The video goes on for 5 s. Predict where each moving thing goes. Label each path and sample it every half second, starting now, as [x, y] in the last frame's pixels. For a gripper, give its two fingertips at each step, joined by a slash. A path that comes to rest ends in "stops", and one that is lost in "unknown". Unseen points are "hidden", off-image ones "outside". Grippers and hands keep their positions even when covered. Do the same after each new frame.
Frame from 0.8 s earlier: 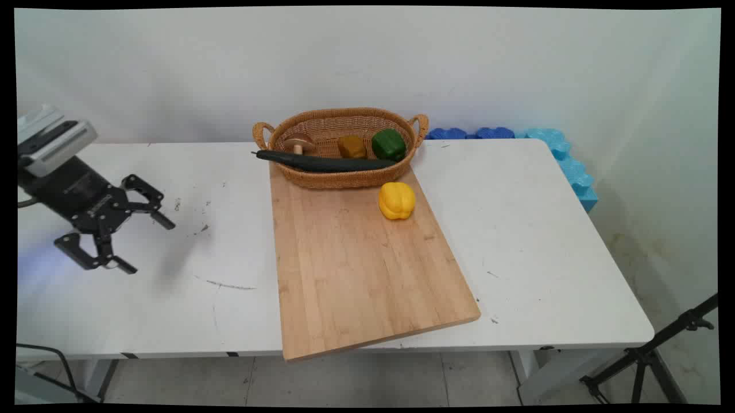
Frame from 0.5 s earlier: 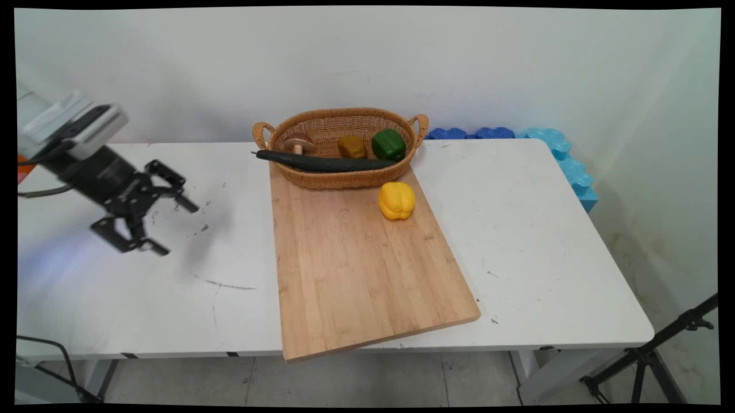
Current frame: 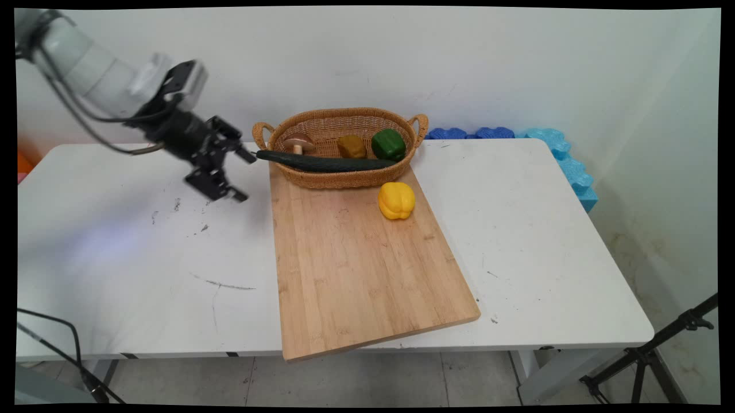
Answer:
long dark green cucumber: [325, 163] [325, 163] [325, 163] [325, 163] [326, 162] [328, 159] [330, 157] [324, 150] [314, 143] [307, 150] [311, 191]
black two-finger gripper: [254, 161]/[246, 198] [293, 128]/[289, 161] [307, 134]/[308, 162] [320, 142]/[325, 167] [328, 147]/[334, 168] [331, 151]/[336, 167] [334, 154]/[338, 167] [330, 150]/[333, 162] [324, 143]/[326, 156] [318, 150]/[321, 163] [323, 192]/[325, 206]

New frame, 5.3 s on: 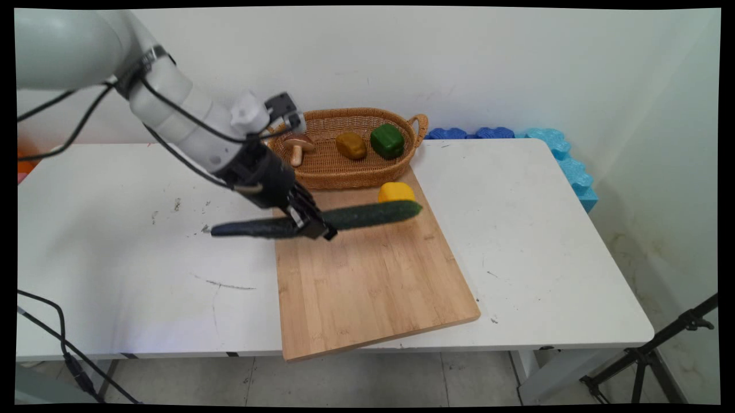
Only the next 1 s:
long dark green cucumber: [317, 221] [329, 248] [341, 275]
black two-finger gripper: [331, 224]/[333, 237] [342, 250]/[345, 263] [353, 276]/[357, 289]

